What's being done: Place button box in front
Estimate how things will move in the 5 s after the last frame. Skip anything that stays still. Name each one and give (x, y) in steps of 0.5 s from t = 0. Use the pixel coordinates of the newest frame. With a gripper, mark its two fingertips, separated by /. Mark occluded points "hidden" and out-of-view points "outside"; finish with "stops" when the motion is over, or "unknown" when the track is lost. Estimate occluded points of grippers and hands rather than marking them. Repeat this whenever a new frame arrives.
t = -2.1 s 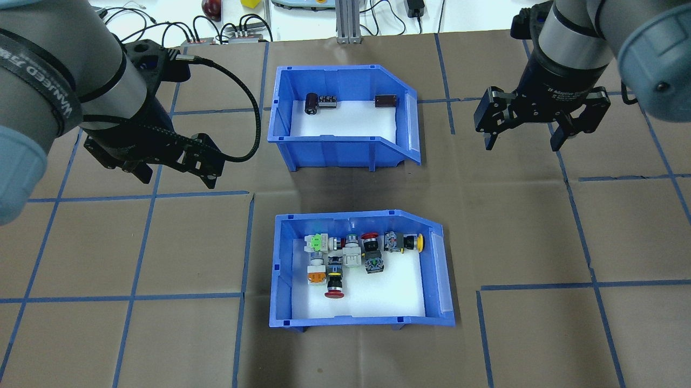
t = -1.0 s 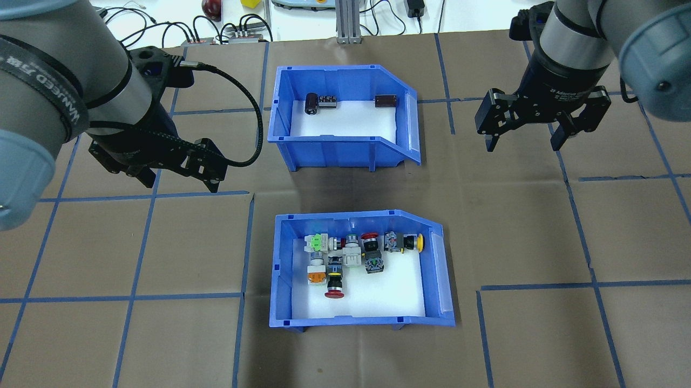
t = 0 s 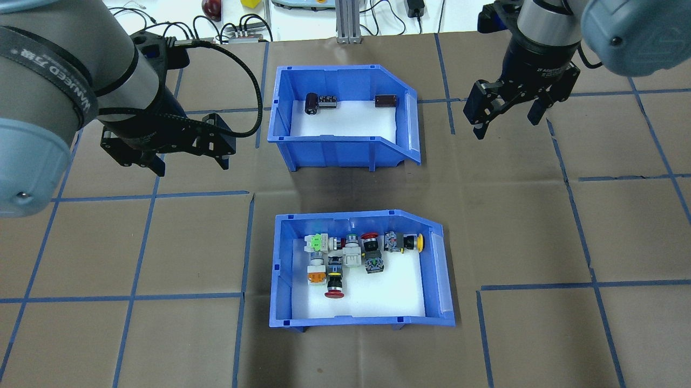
blue bin of push buttons: (361, 269) (361, 269) (361, 269) (361, 269) (361, 269) (361, 269) (361, 269) (361, 269) (360, 267) (348, 224) (310, 180)
blue bin of dark capacitors: (343, 117) (343, 117) (343, 117) (343, 117) (343, 117) (343, 117) (343, 117) (343, 117) (347, 115) (398, 80) (472, 78)
left gripper: (162, 175)/(226, 168) (199, 204)/(253, 172) (240, 239)/(285, 197) (275, 333)/(297, 283) (301, 371)/(308, 319) (330, 381)/(330, 331) (337, 370)/(336, 323) (340, 359)/(339, 317) (344, 340)/(343, 316) (328, 294)/(329, 275) (287, 242)/(288, 226)
right gripper: (479, 138)/(533, 124) (450, 118)/(481, 89) (407, 114)/(423, 82) (347, 119)/(349, 84) (326, 134)/(326, 97) (322, 157)/(322, 118) (325, 165)/(325, 130) (324, 156)/(324, 132) (326, 151)/(326, 134) (380, 114)/(380, 99) (465, 111)/(464, 97)

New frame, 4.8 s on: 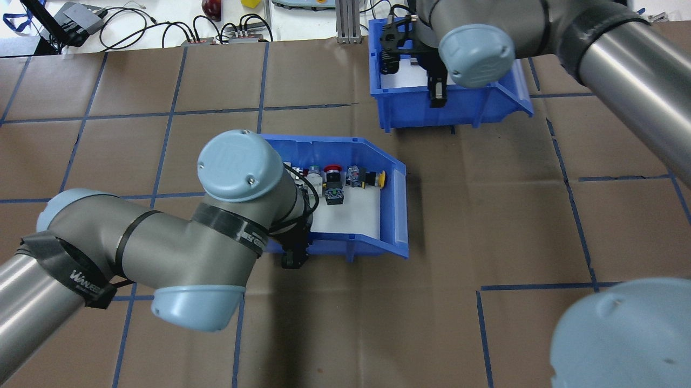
blue bin of push buttons: (316, 196) (301, 158) (325, 116) (346, 107) (363, 100) (358, 108) (356, 111) stops
blue bin of dark capacitors: (449, 73) (502, 85) (542, 108) (549, 121) (555, 133) (553, 137) (551, 146) (547, 165) (527, 194) (492, 215) (474, 219)
left gripper: (293, 262)/(295, 246) (279, 215)/(280, 198) (309, 155)/(311, 141) (330, 145)/(330, 131) (347, 137)/(346, 123) (344, 139)/(343, 125) (332, 135)/(335, 114) (303, 133)/(321, 102) (243, 137)/(290, 108) (192, 144)/(257, 135) (172, 154)/(238, 152)
right gripper: (437, 106)/(436, 92) (503, 119)/(501, 104) (558, 148)/(555, 132) (571, 163)/(567, 146) (581, 176)/(578, 159) (582, 182)/(578, 164) (582, 193)/(579, 175) (579, 215)/(576, 196) (548, 252)/(546, 232) (497, 280)/(497, 258) (473, 289)/(473, 264)

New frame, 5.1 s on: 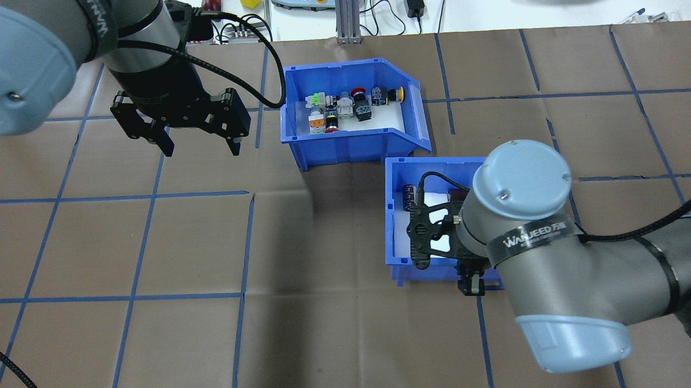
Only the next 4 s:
blue bin of dark capacitors: (472, 220) (402, 236) (393, 242) stops
left gripper: (170, 155)/(235, 154) (170, 174)/(233, 180) (150, 171)/(214, 179) (144, 172)/(208, 179) (140, 173)/(206, 179) (140, 173)/(206, 179) (139, 172)/(205, 178) (138, 169)/(203, 175) (138, 166)/(203, 172)
right gripper: (471, 290)/(471, 265) (392, 312)/(391, 285) (379, 318)/(378, 289) (378, 321)/(377, 285) (406, 301)/(407, 256) (458, 243)/(473, 202) (495, 191)/(532, 161) (491, 163)/(555, 159) (490, 154)/(557, 157)

